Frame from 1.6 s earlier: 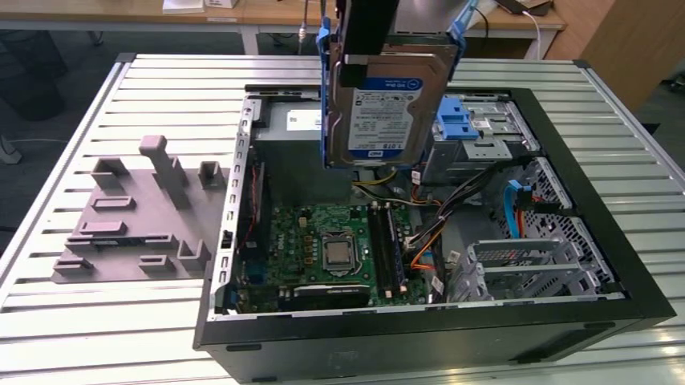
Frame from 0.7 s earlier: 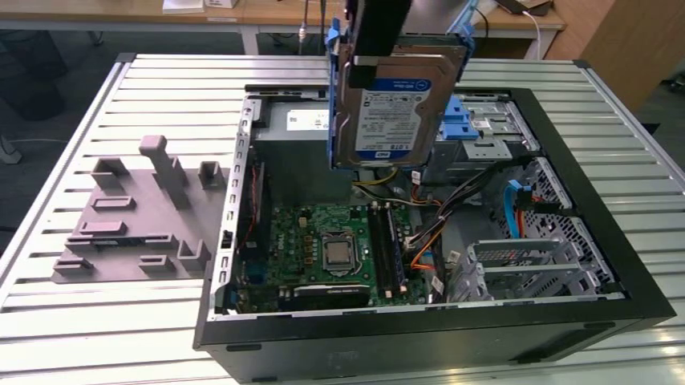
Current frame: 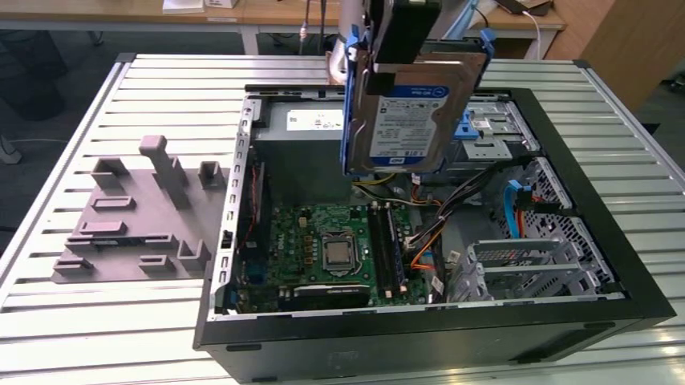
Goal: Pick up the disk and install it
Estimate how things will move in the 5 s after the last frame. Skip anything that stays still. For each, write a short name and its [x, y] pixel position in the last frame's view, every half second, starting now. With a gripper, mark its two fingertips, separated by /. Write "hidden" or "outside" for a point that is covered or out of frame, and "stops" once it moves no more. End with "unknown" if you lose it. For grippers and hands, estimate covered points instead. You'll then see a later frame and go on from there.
hard disk in blue caddy: [410, 112] [415, 122] [421, 131] [430, 137] [440, 143] [449, 149] [458, 155] [471, 161] [482, 169] [491, 174] [499, 179]
gripper: [373, 73]/[377, 91] [376, 83]/[380, 103] [384, 91]/[388, 111] [398, 95]/[404, 115] [403, 102]/[409, 124] [409, 110]/[415, 133] [419, 117]/[426, 141] [433, 123]/[441, 147] [443, 129]/[451, 154] [452, 137]/[461, 162] [463, 142]/[473, 167]

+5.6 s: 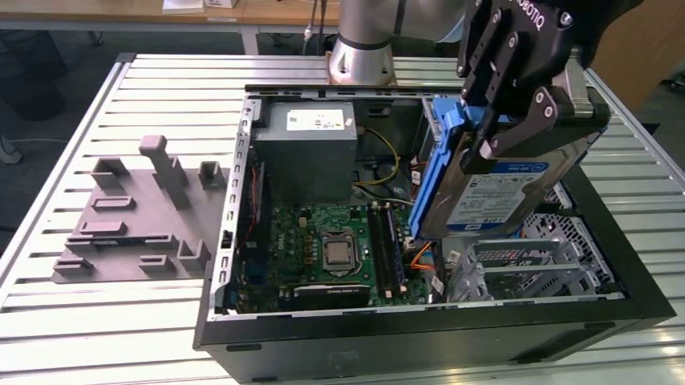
hard disk in blue caddy: [500, 179] [507, 183] [518, 186] [531, 188] [540, 190] [547, 192] [551, 197] [556, 199] [561, 200] [566, 201] [568, 202]
gripper: [463, 142]/[473, 167] [466, 147]/[477, 173] [482, 150]/[493, 175] [498, 152]/[510, 177] [512, 153]/[525, 179] [517, 156]/[530, 182] [522, 162]/[535, 188] [531, 164]/[544, 190] [538, 164]/[552, 190] [539, 165]/[553, 190] [544, 166]/[558, 192]

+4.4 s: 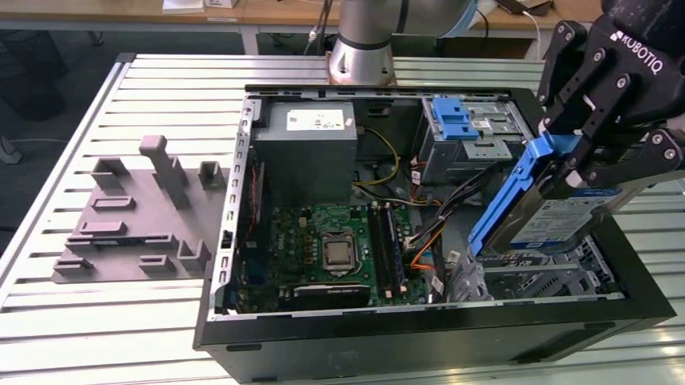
hard disk in blue caddy: [565, 201] [568, 202] [570, 203] [573, 204] [573, 205] [572, 207] [572, 208] [572, 209] [571, 211] stops
gripper: [538, 164]/[552, 190] [543, 165]/[557, 191] [545, 167]/[559, 193] [547, 169]/[561, 195] [547, 171]/[561, 196] [547, 172]/[561, 197] [546, 173]/[560, 199] [546, 175]/[560, 200] [545, 176]/[559, 202] stops

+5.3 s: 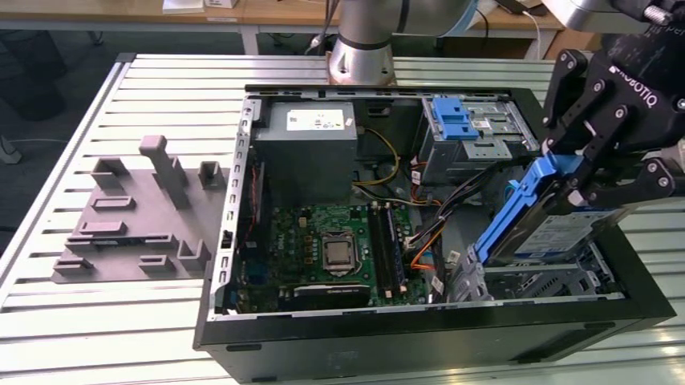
hard disk in blue caddy: [568, 215] [567, 216] [566, 218] [565, 218] [554, 230] [543, 241] [534, 251] [525, 261] [516, 271] stops
gripper: [542, 181]/[556, 206] [541, 183]/[554, 208] [540, 185]/[553, 210] [540, 185]/[553, 210] [540, 185]/[553, 210] [538, 182]/[554, 214] [534, 187]/[550, 220] [530, 195]/[544, 224] [529, 209]/[535, 222] [527, 221]/[528, 221] [523, 226]/[524, 226]

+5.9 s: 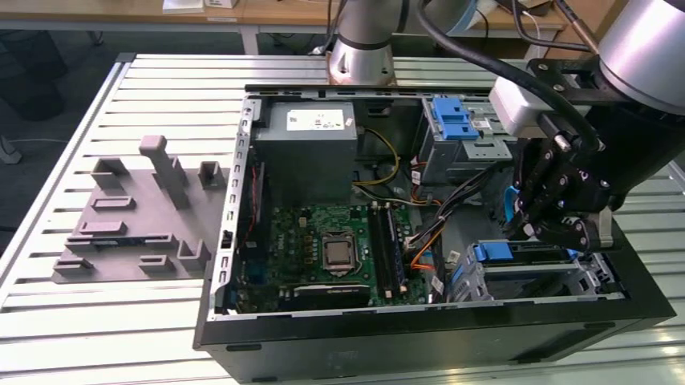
gripper: [518, 233]/[518, 234] [518, 234]/[518, 234] [518, 234]/[518, 234] [518, 234]/[519, 234] [529, 233]/[529, 234] [542, 232]/[543, 233] [549, 229]/[549, 229] [551, 222]/[552, 222] [549, 212]/[549, 213] [548, 206]/[548, 207] [546, 200]/[549, 205]

